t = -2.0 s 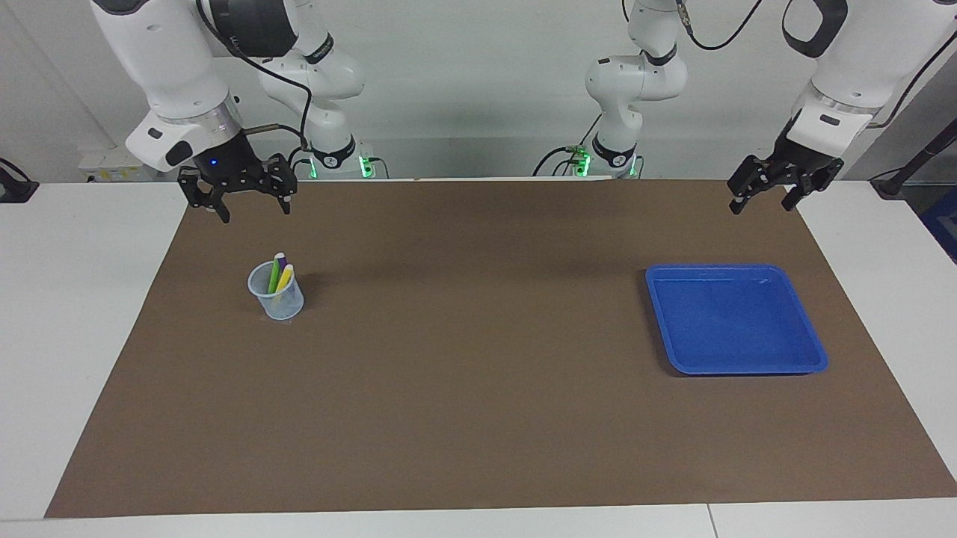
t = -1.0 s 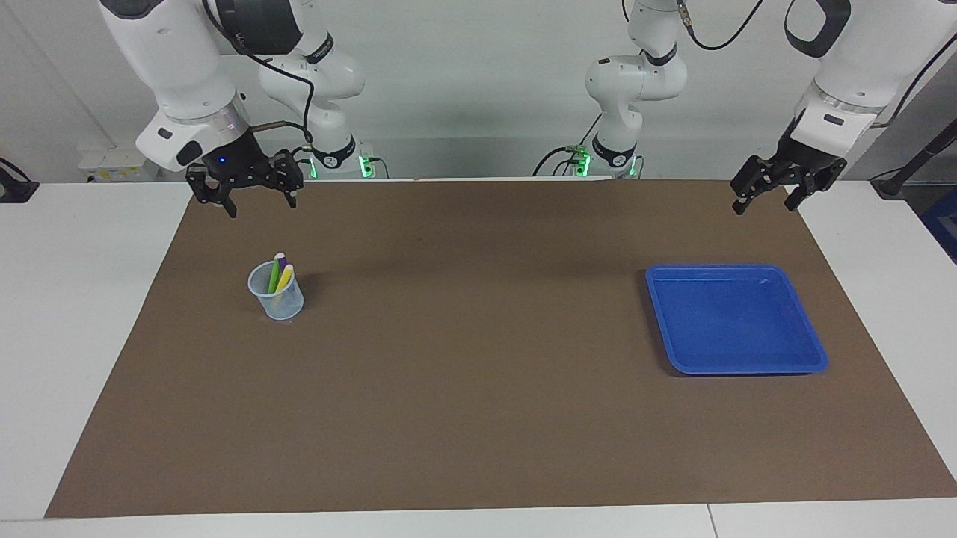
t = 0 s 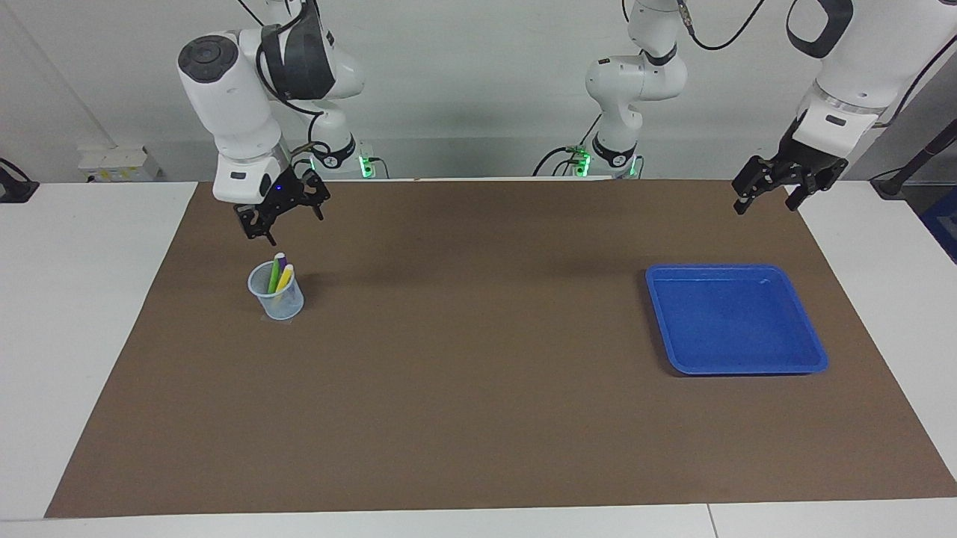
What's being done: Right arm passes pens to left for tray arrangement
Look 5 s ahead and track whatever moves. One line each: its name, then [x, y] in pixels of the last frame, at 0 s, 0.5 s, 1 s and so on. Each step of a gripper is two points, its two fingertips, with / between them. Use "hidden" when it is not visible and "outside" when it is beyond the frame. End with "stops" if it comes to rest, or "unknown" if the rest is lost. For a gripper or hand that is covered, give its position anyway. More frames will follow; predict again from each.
purple pen: [280, 282] [280, 282] [280, 282] [280, 282] [280, 282] [280, 281] [283, 277] [282, 262] [299, 234] [411, 216] [502, 208]
robot's left gripper: [742, 210]/[790, 205] [729, 206]/[779, 203] [721, 204]/[769, 201] [715, 204]/[762, 201] [697, 207]/[741, 202] [683, 208]/[722, 202] [655, 218]/[681, 209] [614, 231]/[625, 217] [600, 214]/[606, 198] [601, 204]/[597, 189] [608, 213]/[593, 195]
robot's right gripper: [281, 247]/[321, 221] [277, 262]/[306, 240] [271, 269]/[301, 248] [275, 269]/[298, 252] [276, 268]/[298, 252] [278, 268]/[288, 260] [275, 271]/[282, 265] [278, 258]/[285, 252] [300, 222]/[308, 216] [413, 206]/[421, 201] [501, 201]/[508, 198]

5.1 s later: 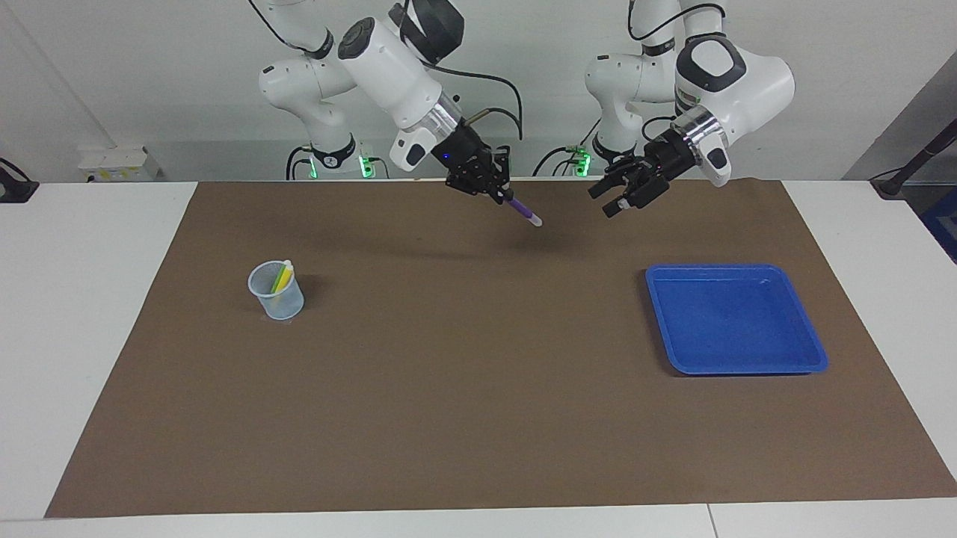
purple pen: [519, 206] [562, 199] [561, 200] [562, 202] [562, 202] [564, 202] [564, 203] [564, 203] [576, 202] [620, 204] [668, 215]
robot's left gripper: [604, 216]/[588, 198] [589, 223]/[574, 202] [581, 223]/[567, 201] [562, 222]/[551, 201] [574, 220]/[562, 199] [568, 218]/[561, 204] [564, 214]/[562, 209] [561, 211]/[559, 207] [568, 210]/[569, 206] [615, 208]/[620, 206] [666, 218]/[673, 218]
robot's right gripper: [516, 198]/[524, 196] [545, 192]/[551, 191] [543, 194]/[549, 193] [543, 194]/[549, 193] [543, 194]/[549, 193] [543, 194]/[549, 193] [543, 194]/[549, 193] [534, 194]/[554, 190] [461, 211]/[498, 200] [369, 230]/[411, 214] [285, 269]/[324, 245]

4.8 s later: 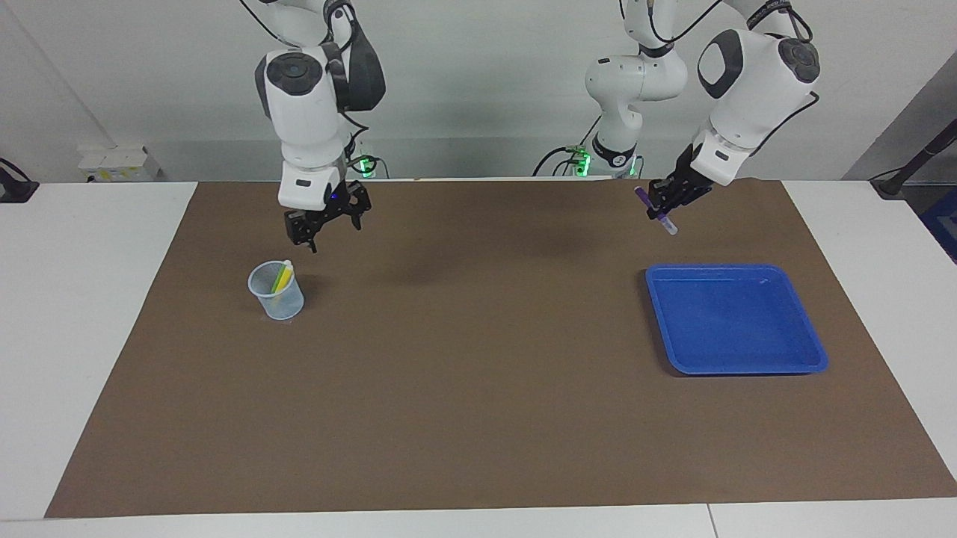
purple pen: [656, 211] [690, 225] [698, 258] [701, 276] [700, 304] [693, 320] stops
yellow pen: [281, 288] [281, 288] [281, 288] [281, 288] [281, 288] [280, 285] [273, 279] [299, 230] [390, 218] [470, 216] [522, 223]
robot's left gripper: [653, 216]/[659, 215] [684, 231]/[691, 231] [691, 265]/[698, 264] [694, 289]/[701, 289] [693, 316]/[700, 316] [687, 326]/[694, 325] [675, 326]/[700, 324] [671, 319]/[707, 316] [673, 299]/[704, 290] [660, 266]/[676, 244] [626, 250]/[627, 220]
robot's right gripper: [313, 251]/[354, 230] [275, 273]/[305, 256] [282, 275]/[308, 263] [281, 279]/[302, 269] [284, 279]/[295, 273] [277, 280]/[284, 275] [261, 259]/[269, 253] [288, 221]/[296, 215] [376, 204]/[384, 199] [452, 209]/[460, 207] [502, 209]/[508, 208]

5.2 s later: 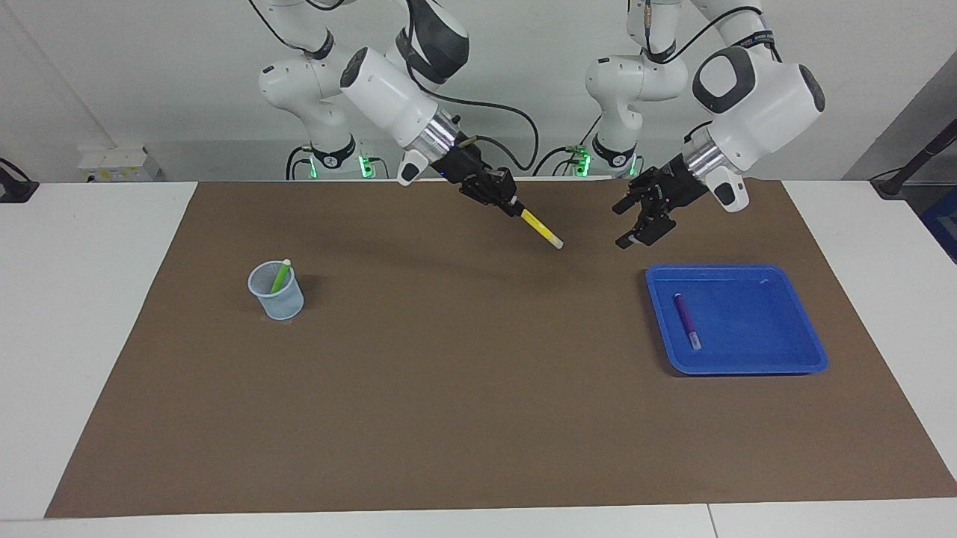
yellow pen: [537, 226] [552, 226] [553, 227] [555, 228] [557, 225] [560, 224] [564, 224] [610, 222] [667, 223] [724, 230] [734, 264]
robot's left gripper: [621, 246]/[617, 214] [574, 249]/[567, 216] [553, 244]/[548, 213] [546, 235]/[544, 223] [547, 233]/[546, 227] [548, 232]/[547, 226] [556, 233]/[556, 227] [595, 225]/[597, 222] [660, 221]/[666, 219] [713, 226]/[721, 225] [723, 261]/[731, 260]
robot's right gripper: [516, 213]/[522, 212] [536, 216]/[541, 215] [535, 216]/[541, 215] [535, 216]/[541, 215] [536, 215]/[542, 215] [534, 215]/[543, 214] [510, 213]/[539, 210] [411, 230]/[451, 213] [311, 245]/[350, 224] [287, 265]/[318, 246] [275, 272]/[306, 254]

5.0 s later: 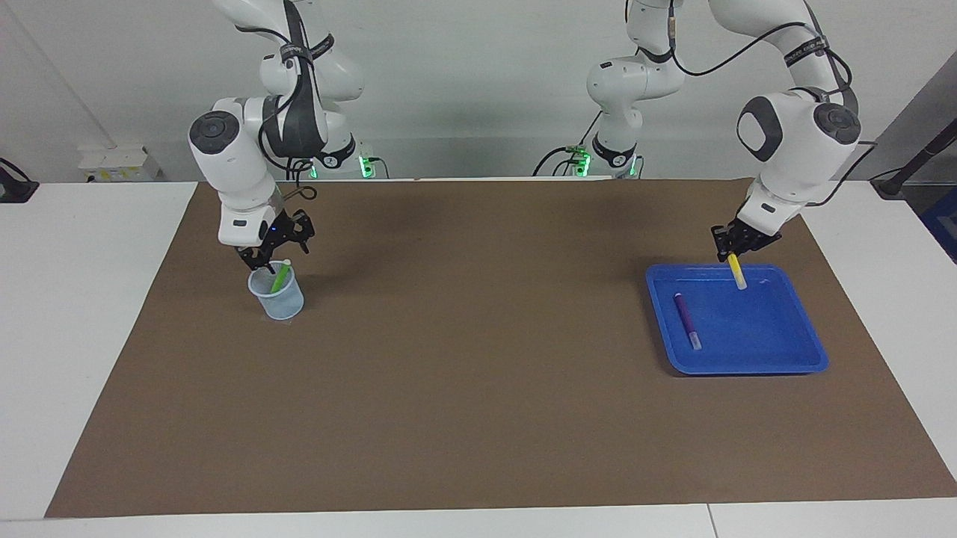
yellow pen: [734, 263] [736, 281] [731, 306] [727, 313] [721, 320] stops
green pen: [277, 285] [277, 285] [277, 285] [277, 285] [277, 285] [286, 279] [289, 272] [309, 236] [422, 207] [508, 200] [542, 204]
robot's left gripper: [723, 259]/[731, 258] [726, 284]/[734, 284] [721, 305]/[728, 305] [717, 313]/[724, 312] [713, 315]/[728, 315] [709, 309]/[734, 308] [709, 290]/[746, 287] [683, 265]/[715, 254] [661, 249]/[686, 231] [625, 236]/[633, 209] [607, 234]/[597, 203]
robot's right gripper: [274, 272]/[305, 253] [278, 279]/[306, 262] [277, 279]/[298, 266] [279, 277]/[291, 269] [279, 276]/[291, 269] [280, 270]/[288, 265] [275, 248]/[283, 243] [308, 221]/[317, 215] [422, 199]/[430, 195] [497, 194]/[504, 192] [529, 197]/[536, 196]

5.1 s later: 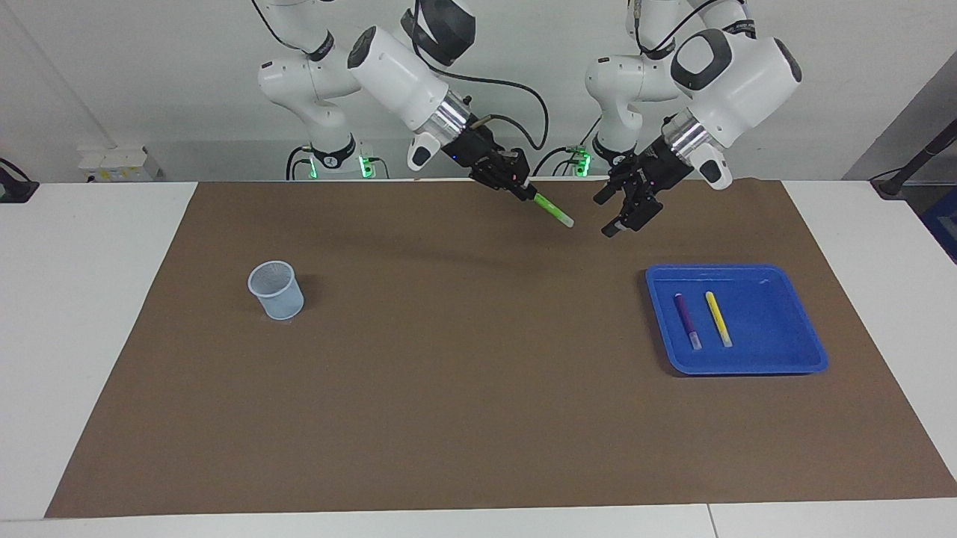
green pen: [547, 205] [563, 207] [563, 207] [564, 206] [565, 203] [566, 203] [578, 204] [636, 196] [702, 190] [736, 198] [748, 215]
robot's left gripper: [603, 231]/[592, 201] [570, 223]/[559, 193] [561, 220]/[552, 194] [557, 216]/[555, 210] [557, 216]/[555, 211] [556, 215]/[554, 210] [565, 216]/[563, 211] [621, 204]/[623, 200] [697, 192]/[702, 191] [729, 193]/[736, 192] [740, 229]/[748, 229]
robot's right gripper: [537, 197]/[543, 196] [545, 200]/[551, 199] [545, 200]/[551, 199] [545, 199]/[552, 198] [545, 199]/[552, 198] [543, 199]/[553, 198] [513, 200]/[547, 192] [423, 216]/[465, 202] [346, 216]/[391, 202] [290, 231]/[339, 223] [275, 228]/[327, 220]

